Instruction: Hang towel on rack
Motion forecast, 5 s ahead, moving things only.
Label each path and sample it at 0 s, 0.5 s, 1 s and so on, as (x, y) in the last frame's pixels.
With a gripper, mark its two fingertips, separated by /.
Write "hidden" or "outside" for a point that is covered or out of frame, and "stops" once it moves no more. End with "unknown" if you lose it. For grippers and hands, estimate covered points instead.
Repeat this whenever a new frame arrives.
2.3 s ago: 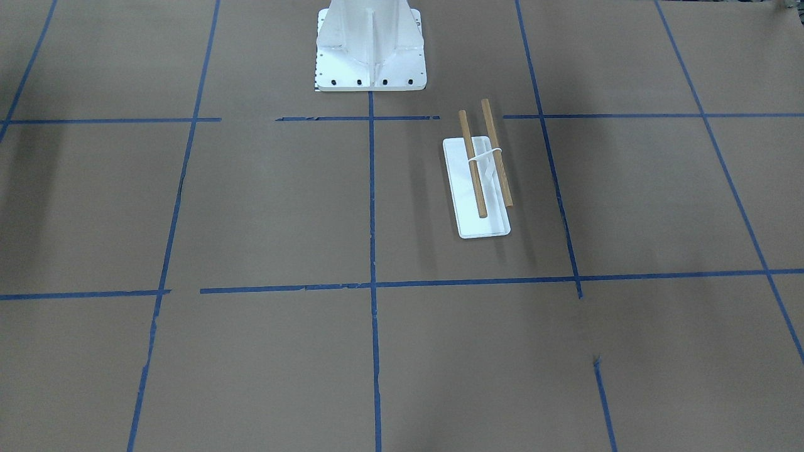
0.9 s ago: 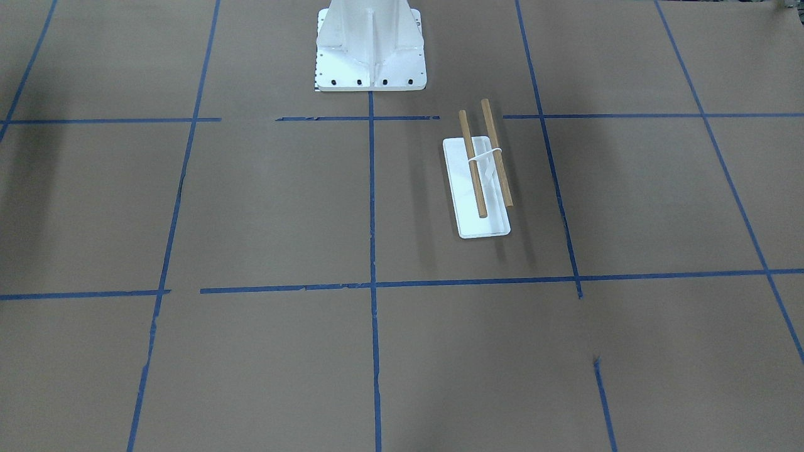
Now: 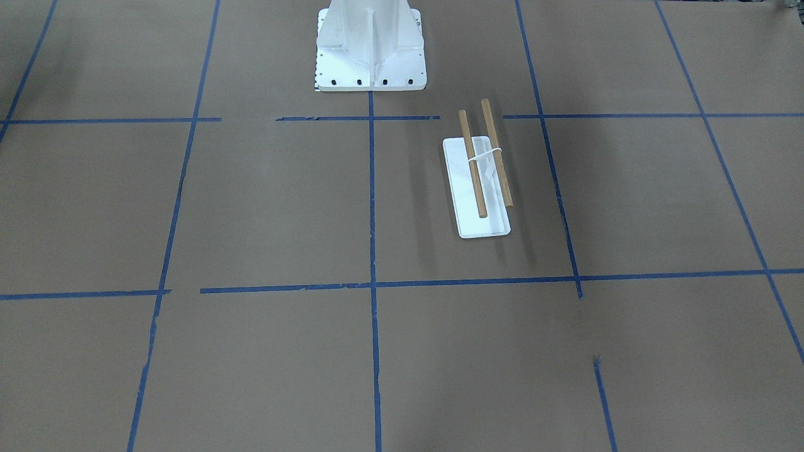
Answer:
purple towel: hidden hidden hidden hidden hidden hidden (4, 260) (96, 259) (188, 258) (273, 253) (322, 224)
robot's left gripper: outside outside outside outside outside outside outside outside/(785, 169) (747, 215)/(698, 196) (615, 228)/(584, 226) (494, 214)/(468, 223)
robot's right gripper: outside outside outside outside outside outside outside outside (189, 211)/(187, 212) (321, 176)/(320, 177) (361, 137)/(360, 138)

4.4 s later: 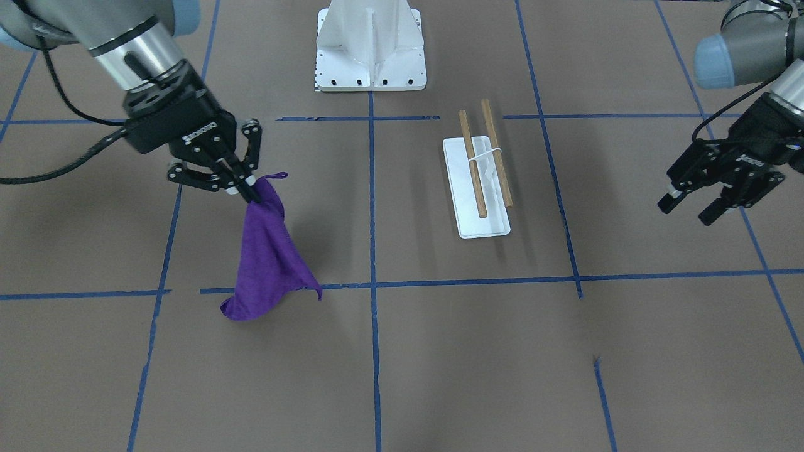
purple towel: (266, 257) (315, 228) (364, 199) (379, 194) (381, 200) (383, 206) (413, 205) (448, 202) (479, 195) (491, 193) (477, 197)
robot's left gripper: (635, 228)/(603, 224) (507, 218)/(481, 227) (441, 191)/(416, 201) (421, 181)/(397, 190) (407, 184)/(405, 185) (409, 182)/(408, 183) (438, 168)/(438, 168) (509, 170)/(509, 170) (569, 180)/(568, 180) (579, 186)/(572, 185) (652, 198)/(615, 187)
robot's right gripper: (311, 182)/(309, 182) (357, 141)/(356, 142) (374, 125)/(373, 126) (377, 122)/(376, 123) (377, 123)/(376, 123) (370, 130)/(361, 136) (323, 152)/(274, 175) (185, 190)/(125, 212) (81, 197)/(15, 216) (17, 196)/outside outside

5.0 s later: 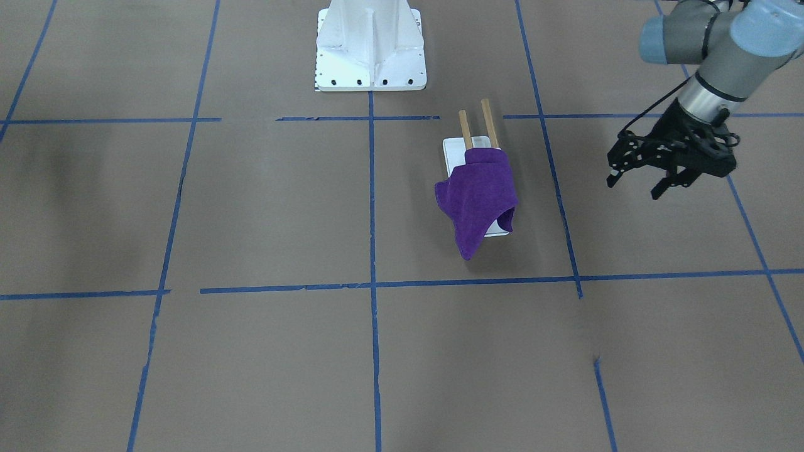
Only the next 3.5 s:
robot's left gripper: (652, 198)/(615, 187) (782, 198)/(730, 190) outside outside outside outside stops

